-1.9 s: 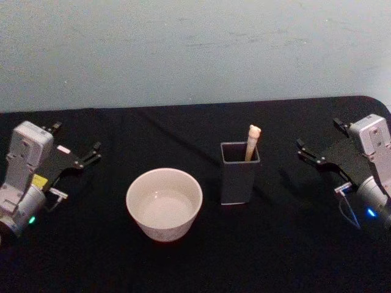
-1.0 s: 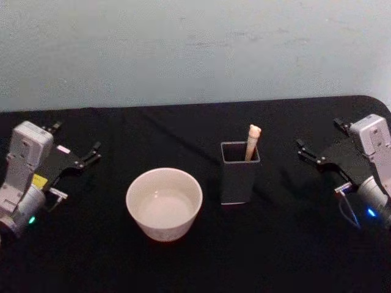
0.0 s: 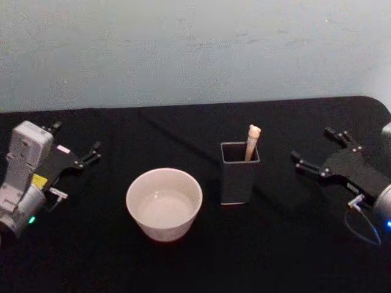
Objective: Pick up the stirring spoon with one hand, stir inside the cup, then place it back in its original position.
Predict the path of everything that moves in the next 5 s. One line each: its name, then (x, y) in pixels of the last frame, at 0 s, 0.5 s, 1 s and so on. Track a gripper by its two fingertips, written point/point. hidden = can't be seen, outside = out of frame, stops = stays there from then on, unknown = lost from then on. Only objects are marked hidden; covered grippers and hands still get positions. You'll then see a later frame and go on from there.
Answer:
metal spoon with cream handle: (247, 159) (247, 159) (247, 159) (247, 159) (247, 159) (247, 159) (247, 159) (251, 158) (252, 157) (248, 156) (246, 143)
robot's right gripper: (295, 155)/(327, 132) (270, 163)/(298, 138) (252, 149)/(280, 127) (246, 145)/(274, 125) (244, 144)/(271, 125) (244, 144)/(271, 125) (247, 141)/(267, 127) (255, 136)/(262, 132) (256, 136)/(261, 132) (251, 136)/(257, 131) (249, 121)/(255, 117)

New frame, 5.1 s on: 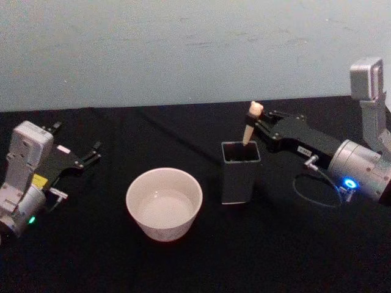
metal spoon with cream handle: (246, 140) (244, 113) (213, 118) (186, 149) (173, 178) (161, 186) (155, 173) (173, 170) (176, 181) (160, 188) (158, 171)
robot's right gripper: (251, 116)/(257, 112) (255, 86)/(261, 82) (227, 82)/(233, 78) (188, 125)/(193, 120) (174, 152)/(180, 147) (159, 161)/(165, 155) (151, 152)/(156, 146) (175, 142)/(180, 137) (178, 162)/(183, 156) (156, 166)/(161, 160) (154, 147)/(160, 141)

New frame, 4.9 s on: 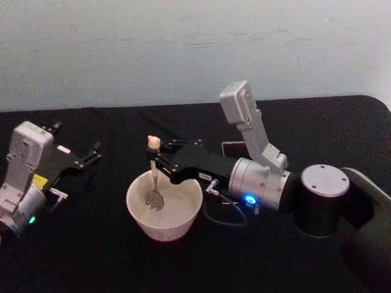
metal spoon with cream handle: (155, 173) (173, 162) (174, 182) (163, 183) (165, 174) (169, 184) (170, 191) (156, 184) (165, 183) (175, 182) (174, 173)
robot's right gripper: (152, 150)/(157, 145) (170, 138)/(176, 133) (171, 160)/(177, 154) (157, 160)/(162, 154) (164, 147)/(170, 141) (176, 158)/(182, 152) (165, 172)/(170, 165) (151, 160)/(156, 155) (161, 148)/(166, 143) (175, 155)/(180, 150) (172, 151)/(177, 146)

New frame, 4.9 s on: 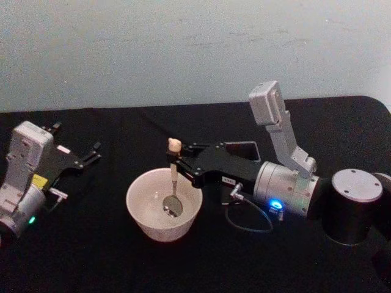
metal spoon with cream handle: (173, 179) (177, 151) (177, 154) (181, 149) (188, 139) (208, 112) (230, 96) (252, 104) (257, 118) (251, 131) (247, 143)
robot's right gripper: (172, 153)/(177, 148) (178, 125)/(184, 120) (178, 128)/(184, 123) (178, 132)/(184, 127) (191, 113)/(198, 109) (217, 81)/(223, 79) (243, 67)/(249, 65) (265, 75)/(271, 73) (266, 91)/(272, 88) (258, 105)/(265, 101) (252, 118)/(258, 114)

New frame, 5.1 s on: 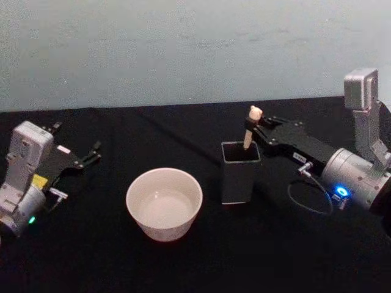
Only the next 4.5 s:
metal spoon with cream handle: (247, 145) (245, 153) (244, 157) (245, 157) (246, 160) stops
robot's right gripper: (251, 121)/(257, 117) (247, 131)/(253, 128) (247, 135)/(253, 131) (247, 135)/(253, 131) (240, 137)/(258, 126) (237, 137)/(265, 120) (274, 78)/(311, 66) (287, 123)/(325, 112) (282, 150)/(318, 139) (282, 149)/(318, 138)

